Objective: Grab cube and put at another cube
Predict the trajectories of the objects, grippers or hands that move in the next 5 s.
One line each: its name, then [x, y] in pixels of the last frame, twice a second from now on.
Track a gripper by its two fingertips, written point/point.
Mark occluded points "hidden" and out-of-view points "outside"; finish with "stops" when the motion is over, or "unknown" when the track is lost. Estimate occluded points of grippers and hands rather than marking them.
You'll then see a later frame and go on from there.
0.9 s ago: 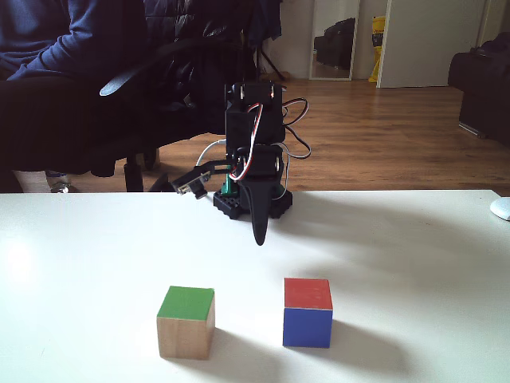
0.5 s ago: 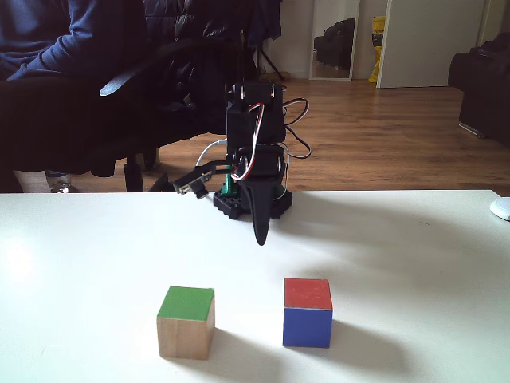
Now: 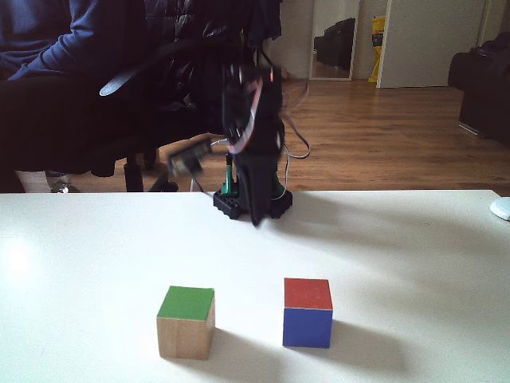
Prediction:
wooden cube with green top: [186, 322] [186, 322] [186, 322] [186, 322] [186, 320] [224, 302] [270, 279] [308, 261] [312, 268] [313, 272] [313, 273]
black robot gripper: [256, 226]/[256, 220] [228, 258]/[230, 249] [203, 294]/[210, 274] [189, 323]/[201, 288] [184, 334]/[198, 299] [224, 313]/[229, 283] [275, 284]/[270, 260] [317, 263]/[303, 244] [322, 271]/[305, 250] [322, 242]/[304, 229] [288, 206]/[278, 198]

